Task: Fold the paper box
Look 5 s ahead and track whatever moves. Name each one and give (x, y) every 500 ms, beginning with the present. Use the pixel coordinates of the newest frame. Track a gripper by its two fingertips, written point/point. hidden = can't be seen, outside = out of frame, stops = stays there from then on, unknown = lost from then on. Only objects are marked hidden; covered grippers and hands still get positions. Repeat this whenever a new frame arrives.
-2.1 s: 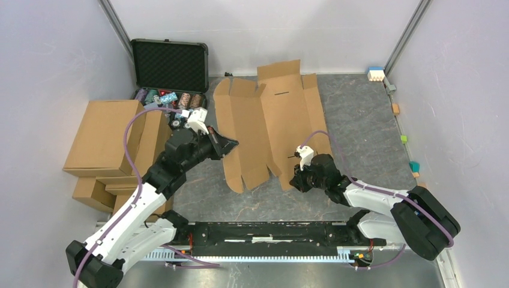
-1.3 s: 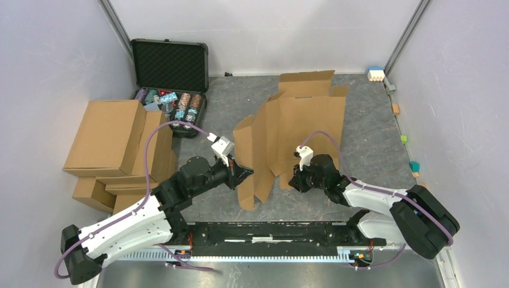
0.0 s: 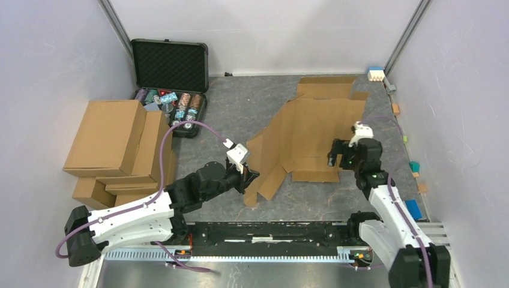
brown cardboard box blank: (309, 138) (307, 138) (303, 137) (294, 133) (282, 128) (275, 126) (274, 128) (277, 128) (293, 132) stops
robot's left gripper: (259, 173)/(259, 173) (258, 173)/(258, 173) (257, 172)/(257, 172) (257, 171)/(257, 171) (257, 170)/(257, 170) (257, 169)/(257, 169) (257, 170)/(257, 170) (253, 171)/(253, 171) (254, 173)/(254, 173) (253, 173)/(253, 173) (248, 173)/(248, 173)
robot's right gripper: (329, 155)/(350, 156) (340, 155)/(356, 164) (332, 161)/(339, 165) (328, 162)/(331, 164) (321, 158)/(322, 159) (312, 155)/(313, 157) (309, 163)/(313, 164) (309, 152)/(309, 152) (306, 152)/(310, 152) (322, 149)/(340, 152) (325, 138)/(340, 141)

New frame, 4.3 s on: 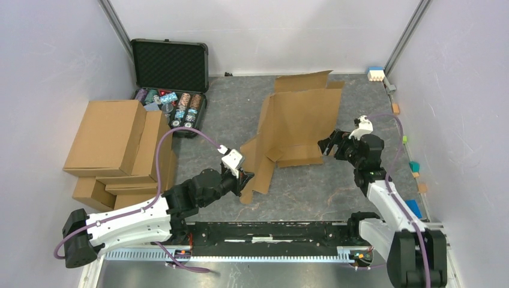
brown cardboard box blank: (293, 132) (292, 132) (290, 134) (287, 136) (282, 137) (278, 138) (277, 139) (283, 135) (291, 135) (296, 135) (279, 135)
robot's left gripper: (254, 173)/(254, 173) (250, 173)/(250, 173) (248, 173)/(248, 173) (246, 174)/(246, 174) (244, 174)/(244, 174) (242, 174)/(243, 175) (248, 174)/(248, 174) (246, 176)/(246, 176) (245, 178)/(245, 178) (245, 171)/(245, 171) (241, 172)/(255, 181)
robot's right gripper: (319, 142)/(337, 144) (328, 143)/(344, 147) (318, 136)/(331, 137) (316, 153)/(321, 153) (307, 166)/(313, 167) (312, 160)/(312, 160) (306, 162)/(311, 163) (304, 175)/(312, 175) (315, 160)/(328, 162) (322, 162)/(331, 165) (323, 169)/(323, 169)

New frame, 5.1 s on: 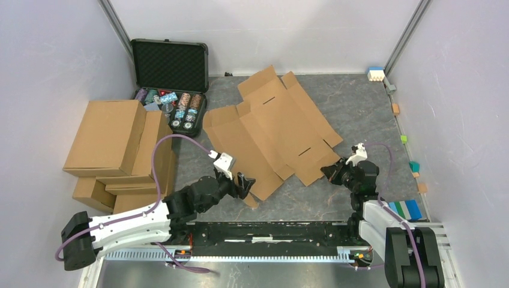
brown cardboard box blank: (272, 134) (270, 136) (267, 138) (271, 135) (285, 129) (294, 129) (291, 128) (287, 128) (277, 129) (268, 131) (266, 133)
robot's left gripper: (240, 170)/(254, 178) (224, 161)/(239, 160) (212, 164)/(226, 156) (216, 154)/(216, 154) (248, 136)/(248, 136) (263, 148)/(263, 148) (256, 144)/(256, 144) (249, 142)/(249, 142) (237, 136)/(237, 136) (217, 142)/(217, 142) (212, 147)/(212, 147)
robot's right gripper: (322, 168)/(322, 168) (321, 166)/(321, 166) (321, 168)/(321, 168) (322, 169)/(322, 169) (320, 169)/(320, 169) (311, 170)/(311, 170) (315, 170)/(315, 170) (314, 171)/(320, 171) (309, 171)/(322, 171) (317, 172)/(317, 172) (323, 171)/(323, 171)

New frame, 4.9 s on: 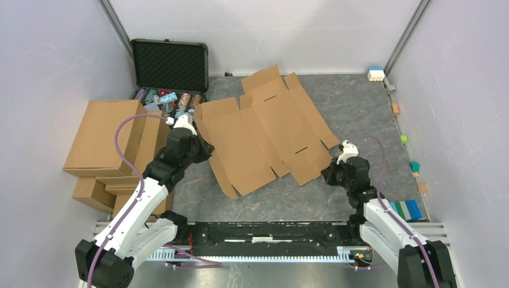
brown cardboard box blank: (265, 134) (271, 129) (284, 125) (295, 126) (303, 129) (307, 135) (308, 139) stops
robot's left gripper: (212, 147)/(212, 147) (226, 140)/(226, 140) (256, 138)/(256, 138) (280, 138)/(280, 138) (279, 166)/(279, 166) (278, 184)/(278, 184) (271, 184)/(271, 184) (268, 182)/(268, 182) (264, 180)/(264, 180) stops
robot's right gripper: (323, 171)/(323, 171) (320, 171)/(320, 171) (313, 173)/(313, 173) (311, 173)/(311, 173) (311, 170)/(311, 170) (307, 169)/(307, 169) (295, 180)/(298, 180) (307, 161)/(320, 159) (329, 164)/(343, 169) (330, 159)/(338, 165) (330, 165)/(331, 165)

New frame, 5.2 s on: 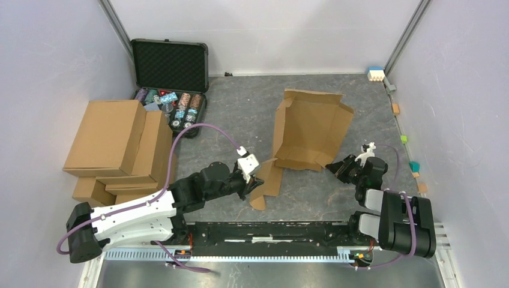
brown cardboard box blank: (305, 141) (302, 140) (301, 139) (301, 139) (300, 139) (299, 138) (299, 139) (298, 140) (296, 142) (293, 144) (290, 144)
robot's right gripper: (327, 165)/(327, 166) (319, 162)/(324, 165) (330, 155)/(344, 162) (326, 145)/(341, 147) (312, 153)/(329, 151) (320, 152)/(338, 151) (315, 140)/(330, 139) (307, 152)/(324, 146) (303, 164)/(320, 157) (298, 167)/(316, 158) (297, 167)/(312, 160)

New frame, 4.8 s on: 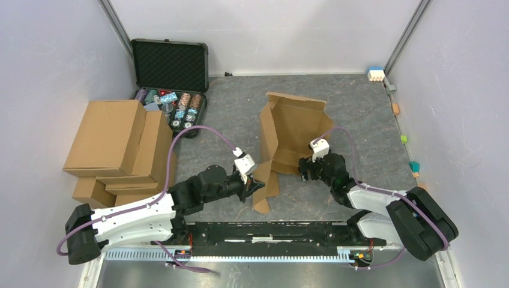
brown cardboard box blank: (291, 144) (288, 143) (286, 142) (285, 142) (286, 140) (288, 137) (289, 137) (286, 137) (281, 139) (277, 141) (276, 143)
robot's right gripper: (298, 167)/(315, 159) (293, 167)/(311, 160) (289, 168)/(306, 159) (291, 169)/(307, 159) (292, 166)/(306, 156) (294, 156)/(309, 150) (304, 155)/(322, 150) (301, 142)/(317, 137) (293, 152)/(305, 144) (287, 155)/(302, 144) (288, 162)/(302, 148)

